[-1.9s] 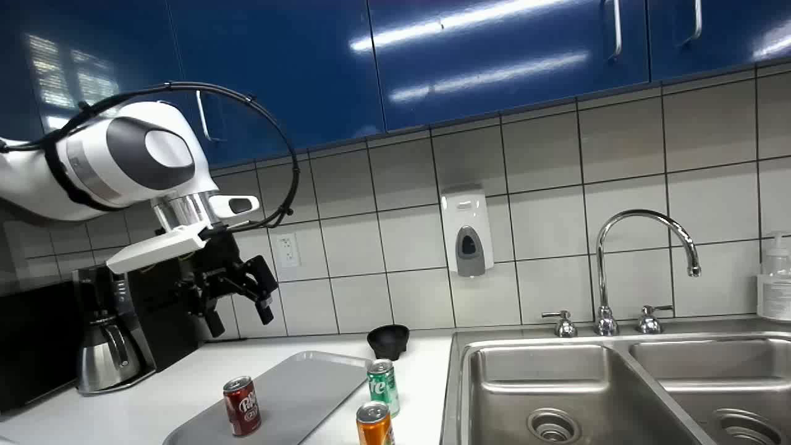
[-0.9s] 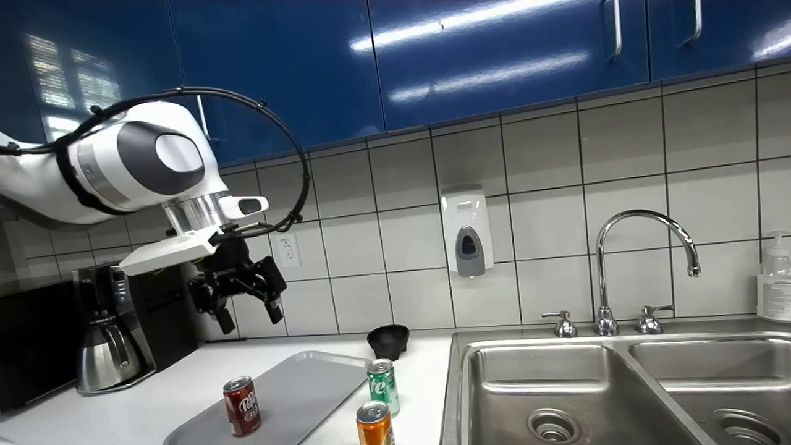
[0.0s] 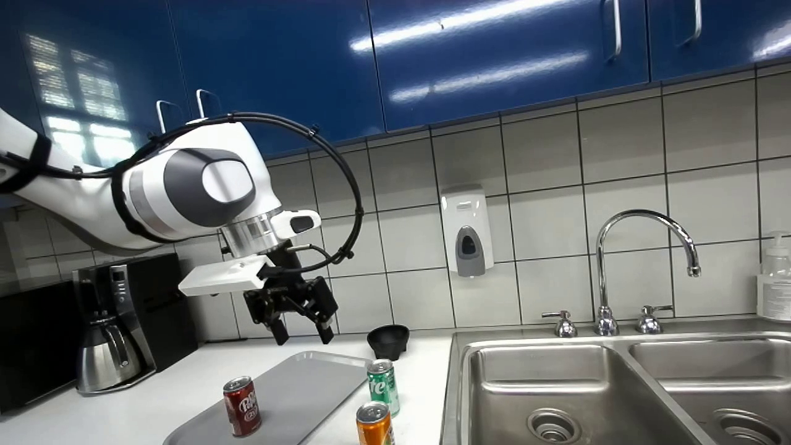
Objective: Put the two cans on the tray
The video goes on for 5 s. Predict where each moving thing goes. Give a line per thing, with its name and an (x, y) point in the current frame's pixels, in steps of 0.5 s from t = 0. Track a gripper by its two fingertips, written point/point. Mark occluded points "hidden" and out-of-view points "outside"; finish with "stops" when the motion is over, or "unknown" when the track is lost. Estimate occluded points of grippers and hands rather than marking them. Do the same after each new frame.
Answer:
orange soda can: (376, 431) (376, 431) (376, 431) (376, 431) (376, 431) (376, 431) (376, 431) (376, 431) (377, 431) (373, 426) (357, 406)
gripper: (329, 339)/(285, 343) (358, 359)/(314, 361) (374, 383)/(330, 383) (378, 408)/(335, 405) (385, 413)/(343, 408) (398, 424)/(355, 418) outside/(349, 444) outside/(357, 440) outside/(367, 442) (392, 443)/(364, 439) (375, 409)/(348, 408)

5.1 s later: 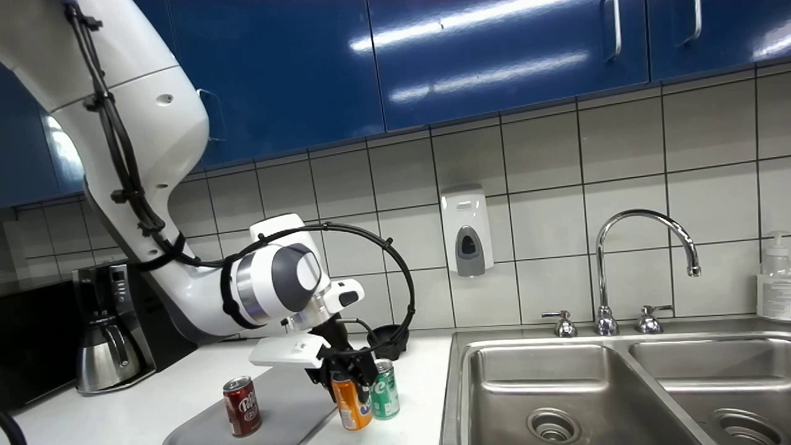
orange soda can: (351, 399) (315, 386) (293, 383) (290, 391) (287, 399) stops
gripper: (367, 401)/(340, 401) (330, 384)/(303, 386) (307, 382)/(281, 385) (301, 396)/(275, 399) (303, 395)/(273, 400) (309, 382)/(273, 387) (312, 364)/(277, 368) (328, 343)/(294, 346) (351, 337)/(317, 337) (374, 337)/(339, 336) (386, 349)/(349, 347)

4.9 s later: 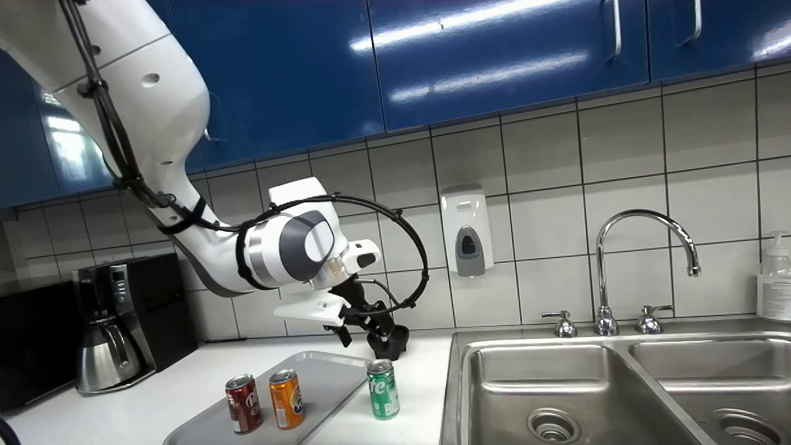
green soda can: (383, 389) (383, 389) (383, 389) (383, 389) (383, 389) (385, 389) (384, 382) (368, 363) (346, 354) (333, 354) (330, 358)
gripper: (386, 347)/(349, 345) (389, 361)/(352, 358) (395, 369)/(358, 366) (401, 379)/(365, 376) (405, 383)/(371, 380) (402, 386)/(378, 384) (399, 379)/(375, 378) (382, 358)/(358, 358) (357, 349)/(334, 350) (342, 345)/(320, 347) (338, 351)/(317, 353)

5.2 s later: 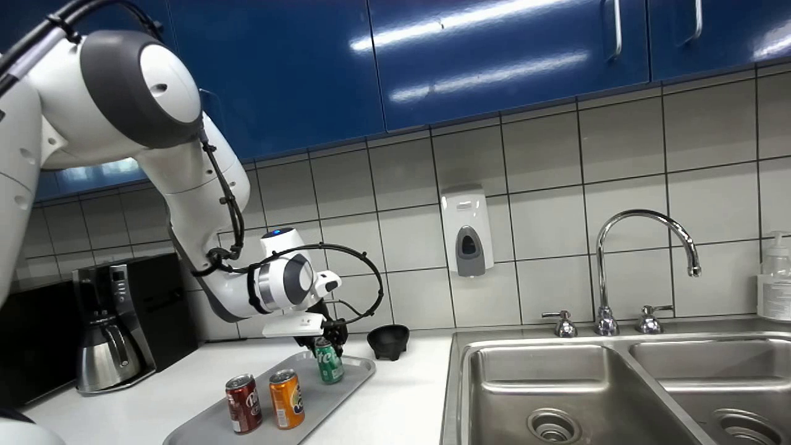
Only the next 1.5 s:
gripper: (340, 354)/(319, 356) (346, 350)/(323, 352) (351, 343)/(322, 347) (348, 333)/(318, 336)

